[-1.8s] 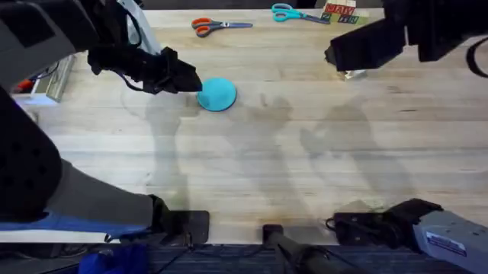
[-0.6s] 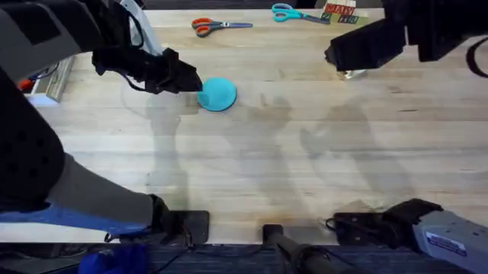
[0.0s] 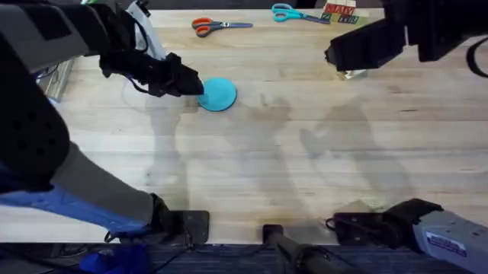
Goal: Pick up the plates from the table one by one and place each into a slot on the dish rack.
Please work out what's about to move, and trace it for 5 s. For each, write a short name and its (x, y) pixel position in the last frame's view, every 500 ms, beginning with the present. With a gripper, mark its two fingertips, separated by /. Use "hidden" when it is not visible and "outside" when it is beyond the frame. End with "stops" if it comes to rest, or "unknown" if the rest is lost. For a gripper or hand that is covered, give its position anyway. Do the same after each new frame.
robot's right gripper: (331, 52)/(375, 29) (331, 52)/(375, 29) (331, 52)/(375, 29) (331, 52)/(375, 29) (319, 54)/(360, 39) (278, 59)/(312, 66) (255, 67)/(285, 77) (230, 73)/(259, 80) (221, 82)/(248, 89) (214, 78)/(241, 88) (212, 80)/(239, 89)

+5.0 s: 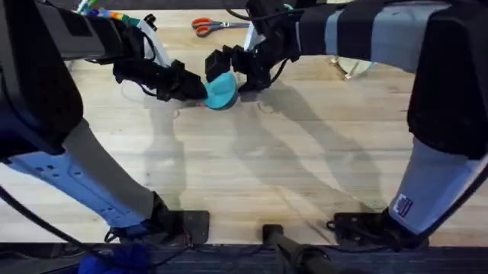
teal plate: (220, 89) (220, 89) (217, 88) (217, 88) (222, 82) (234, 67) (263, 50) (315, 31) (368, 22) (404, 25) (441, 28)
robot's left gripper: (204, 94)/(204, 94) (204, 94)/(204, 94) (204, 93)/(204, 93) (204, 93)/(204, 93) (199, 93)/(199, 93) (185, 69)/(185, 69) (173, 77)/(173, 77) (165, 97)/(165, 97) (156, 85)/(156, 85) (152, 86)/(160, 87) (133, 83)/(180, 89)
robot's right gripper: (212, 80)/(239, 89) (215, 84)/(234, 91) (222, 88)/(222, 88) (222, 88)/(222, 88) (223, 87)/(223, 87) (234, 69)/(234, 69) (266, 51)/(266, 51) (322, 31)/(322, 31) (386, 26)/(386, 26) (438, 30)/(438, 30) (460, 29)/(460, 29)

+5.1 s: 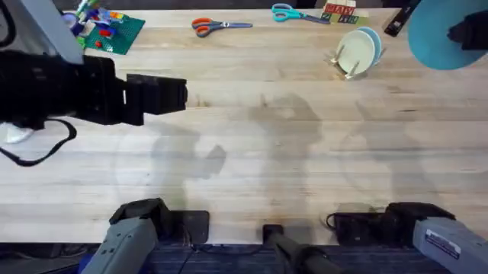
teal plate: (448, 29) (451, 14) (448, 12) (448, 9) (447, 2) (442, 3) (436, 6) (430, 10) (427, 13) (427, 14) (418, 16)
robot's left gripper: (133, 83)/(180, 89) (133, 83)/(180, 89) (165, 63)/(203, 97) (170, 62)/(206, 101) stops
robot's right gripper: (459, 29)/(459, 29) (475, 5)/(475, 5) (447, 15)/(447, 15) (458, 10)/(458, 10) (455, 4)/(455, 4) (444, 6)/(444, 6) (440, 8)/(440, 8) (439, 6)/(439, 6) (434, 13)/(434, 13) stops

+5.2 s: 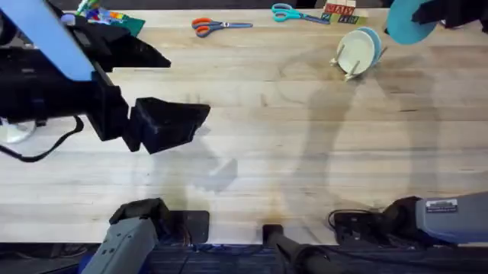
teal plate: (412, 18) (406, 21) (397, 24) (388, 28) (383, 30) (378, 32) (375, 35) (372, 39) (369, 43) stops
robot's right gripper: (419, 16)/(419, 16) (411, 20)/(411, 20) (400, 23)/(400, 23) (393, 29)/(393, 29) (381, 34)/(381, 34) (381, 33)/(381, 33) (377, 37)/(377, 37) (375, 37)/(378, 36) (375, 37)/(379, 36) (383, 25)/(388, 23) (410, 5)/outside

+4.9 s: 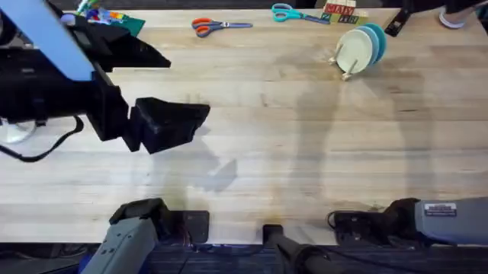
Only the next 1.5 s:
robot's right gripper: (407, 5)/(417, 1) (407, 25)/(453, 11) (425, 54)/(477, 39) (436, 83)/outside

